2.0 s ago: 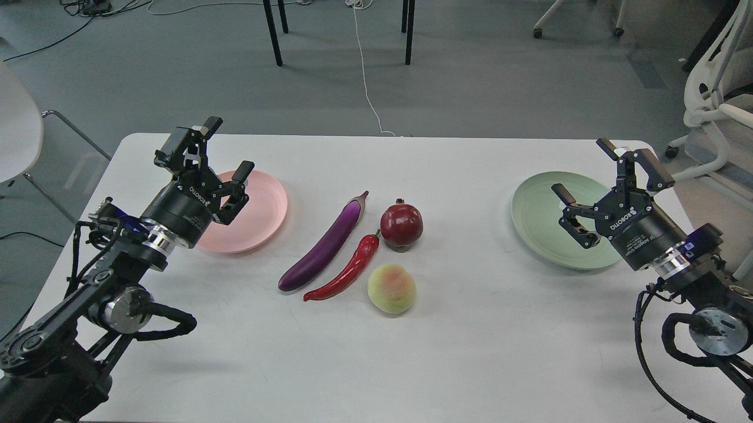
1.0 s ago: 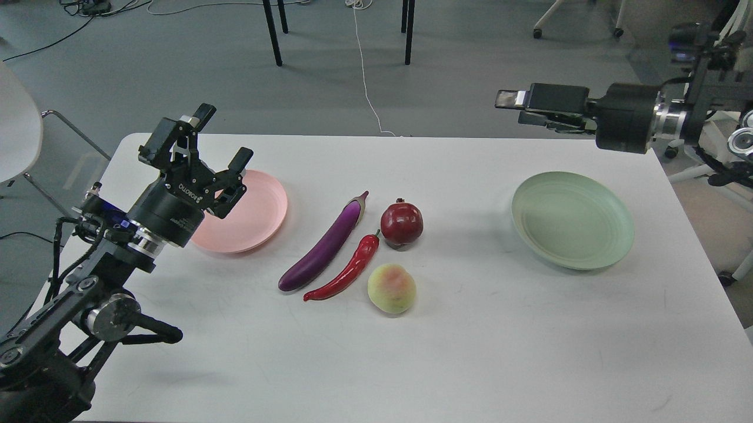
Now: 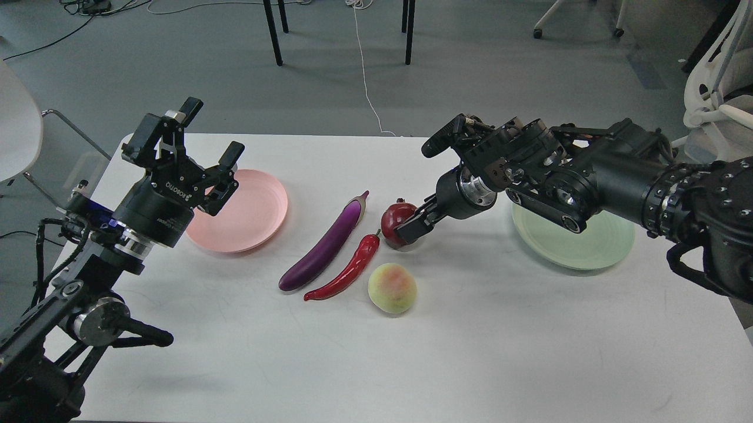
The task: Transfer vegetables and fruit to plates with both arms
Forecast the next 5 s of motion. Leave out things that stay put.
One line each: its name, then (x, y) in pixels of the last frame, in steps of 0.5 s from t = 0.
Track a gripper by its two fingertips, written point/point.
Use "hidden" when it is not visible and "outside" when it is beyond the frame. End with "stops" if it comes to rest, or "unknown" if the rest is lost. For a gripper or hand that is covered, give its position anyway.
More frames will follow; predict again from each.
dark red pomegranate: (401, 223) (401, 223) (400, 227) (402, 213) (483, 139) (546, 191) (578, 222) (591, 234) (596, 239) (567, 232) hidden
robot's left gripper: (203, 105)/(245, 146) (196, 100)/(239, 142) (194, 98)/(238, 140) (192, 97)/(236, 139) (180, 86)/(227, 128) stops
robot's right gripper: (399, 234)/(428, 207) (394, 228)/(420, 199) (388, 230)/(407, 208) (396, 212)/(404, 202) (477, 138)/(488, 130) (586, 206)/(598, 198) (563, 223)/(586, 205) (568, 217)/(600, 193) (509, 143)/(541, 120) (388, 251)/(411, 218) (378, 303)/(399, 268)

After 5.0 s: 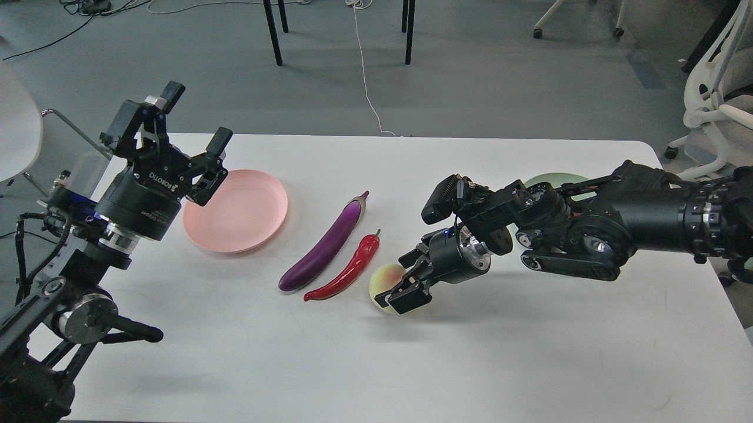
yellow-pink peach: (393, 288) (388, 289) (385, 259) (497, 158) (595, 190) (608, 201) stops
robot's left gripper: (183, 88)/(231, 131) (182, 89)/(230, 132) (181, 89)/(229, 131) (179, 86)/(229, 129) (183, 87)/(232, 130) (182, 86)/(231, 129) (181, 85)/(231, 128) (210, 90)/(249, 132) (289, 134)/(291, 154) (330, 184)/(309, 176) (345, 195)/(318, 160)
robot's right gripper: (379, 302)/(400, 268) (375, 302)/(391, 271) (378, 264)/(384, 253) (502, 156)/(512, 147) (587, 191)/(599, 182) (592, 209)/(624, 187) (586, 192)/(622, 169) (565, 67)/(584, 93) (592, 63)/(561, 113) (606, 88)/(571, 135) (647, 101)/(605, 146)

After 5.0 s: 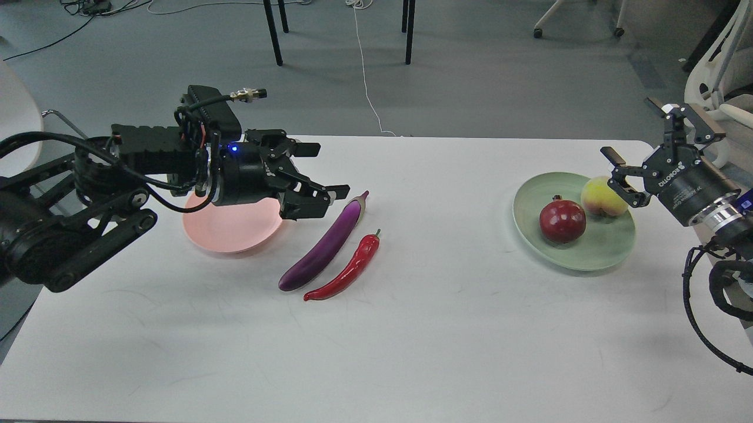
purple eggplant: (327, 246) (327, 246) (328, 245) (330, 242) (328, 239) (331, 235) (340, 213) (248, 182) (217, 207) (228, 214) (223, 213)
robot's left gripper: (346, 196)/(319, 160) (355, 246)/(332, 212) (327, 256)/(305, 226) (332, 261)/(312, 234) (330, 261)/(314, 239) (322, 255)/(318, 248) (339, 224)/(334, 218) (242, 202)/(235, 197) (222, 226)/(198, 215) (225, 221)/(190, 204) (318, 197)/(289, 168)
robot's right gripper: (647, 100)/(605, 146) (658, 98)/(615, 144) (663, 96)/(618, 142) (663, 96)/(618, 142) (666, 95)/(622, 141) stops

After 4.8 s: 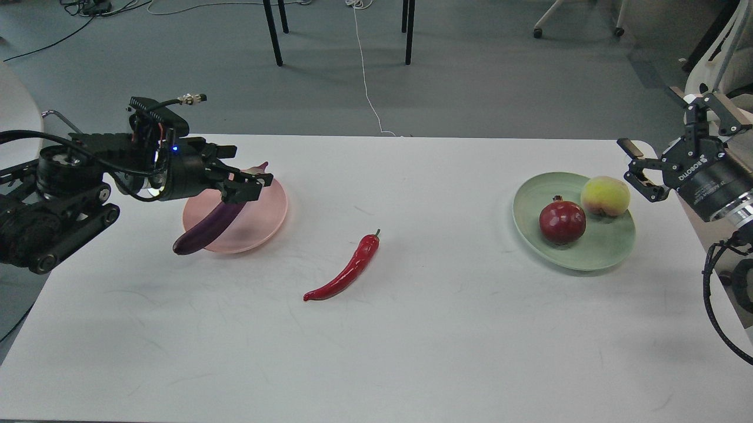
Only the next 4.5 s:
red chili pepper: (349, 271) (349, 271) (349, 271) (349, 271) (349, 270) (350, 259) (286, 203) (251, 205) (251, 216) (254, 217)
robot's left gripper: (263, 184)/(230, 162) (367, 254)/(344, 218) (374, 295)/(353, 258) (367, 281)/(345, 250) (361, 278)/(341, 252) (356, 269)/(353, 265) (300, 203)/(297, 199) (256, 220)/(242, 208) (258, 224)/(235, 204) (326, 124)/(303, 135)
robot's right gripper: (668, 89)/(622, 137) (673, 88)/(627, 136) (676, 89)/(630, 137) (679, 89)/(632, 137) (681, 88)/(634, 136) (682, 88)/(635, 136) (682, 85)/(635, 133) (680, 82)/(633, 130) (683, 81)/(634, 130) (677, 79)/(628, 127)

